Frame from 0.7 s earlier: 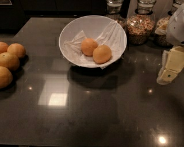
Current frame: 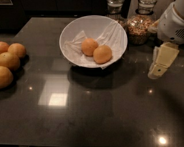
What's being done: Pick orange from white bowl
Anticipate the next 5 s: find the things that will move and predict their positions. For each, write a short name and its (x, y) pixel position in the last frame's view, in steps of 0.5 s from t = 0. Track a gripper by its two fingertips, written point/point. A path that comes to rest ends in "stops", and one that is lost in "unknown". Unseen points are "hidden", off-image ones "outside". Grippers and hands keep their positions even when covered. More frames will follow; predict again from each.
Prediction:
robot gripper: (153, 76)/(149, 30) (142, 67)/(141, 25) (132, 58)/(133, 20) (123, 57)/(126, 21) (114, 55)/(120, 22) (108, 55)/(115, 25) (105, 57)/(113, 30) (102, 59)/(110, 35) (99, 61)/(107, 39) (97, 62)/(104, 42) (97, 62)/(102, 44)

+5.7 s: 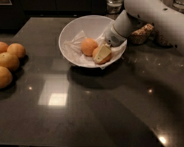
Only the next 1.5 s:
orange: (102, 55) (101, 54) (99, 50) (98, 46)
robot gripper: (96, 61)/(101, 47) (95, 61)/(100, 47) (94, 57)/(97, 42) (95, 54)/(95, 37)

